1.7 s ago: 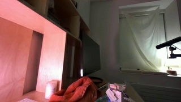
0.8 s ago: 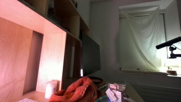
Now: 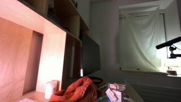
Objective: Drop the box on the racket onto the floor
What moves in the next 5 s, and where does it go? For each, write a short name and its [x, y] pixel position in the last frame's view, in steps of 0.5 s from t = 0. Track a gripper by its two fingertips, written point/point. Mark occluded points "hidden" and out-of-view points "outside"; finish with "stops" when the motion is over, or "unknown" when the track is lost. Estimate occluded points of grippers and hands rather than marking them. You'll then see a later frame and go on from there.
gripper: outside outside [175, 23]/outside [165, 21]/[177, 14] [149, 20]/[157, 12] [147, 27]/[156, 20] [147, 27]/[156, 20] [144, 29]/[152, 23] [134, 29]/[142, 23] [119, 29]/[124, 25] [104, 20]/[105, 17]

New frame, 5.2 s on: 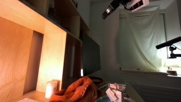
gripper: [102, 18]/[102, 17] [117, 35]/[120, 36] [132, 44]/[140, 44] [120, 42]/[123, 42] [119, 47]/[121, 48] [119, 47]/[121, 48] [123, 58]/[126, 61] [129, 71]/[135, 76] [134, 81]/[142, 89] [135, 87]/[143, 97] [130, 89]/[141, 99]

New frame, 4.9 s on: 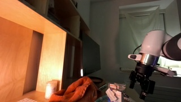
small white box: [116, 94] [116, 94] [116, 94] [116, 94] [116, 94] [114, 94] [111, 95] hidden hidden hidden hidden
gripper: [131, 88]/[141, 98] [129, 90]/[140, 100] [129, 92]/outside [128, 92]/outside [128, 92]/outside [126, 96]/outside [117, 101]/outside outside [111, 101]/outside [108, 100]/outside [107, 100]/outside

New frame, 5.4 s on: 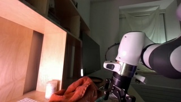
small white box: hidden hidden hidden hidden [100, 99] [106, 91] [113, 82] [124, 75] [131, 72] [127, 83] hidden
teal and white tennis racket: [117, 98] [117, 98] [115, 98] [114, 97] [113, 97] [113, 97] stops
gripper: [106, 100]/outside [105, 101]/outside outside outside outside [111, 92]/[112, 92] [120, 81]/[120, 82] [135, 73]/[135, 73] [147, 68]/[148, 69] [142, 71]/[144, 75] [141, 68]/[146, 81]

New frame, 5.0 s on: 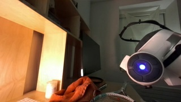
gripper: [141, 68]/[146, 81] [138, 71]/[145, 86] [128, 82]/[134, 99] [121, 92]/outside [121, 99]/outside outside outside outside outside outside [135, 101]/outside

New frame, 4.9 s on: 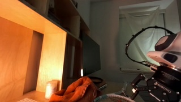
gripper: [133, 100]/outside outside outside outside [136, 100]/outside [135, 100]/outside [134, 99]/outside [130, 101]/outside [123, 96]/outside [121, 98]/outside outside

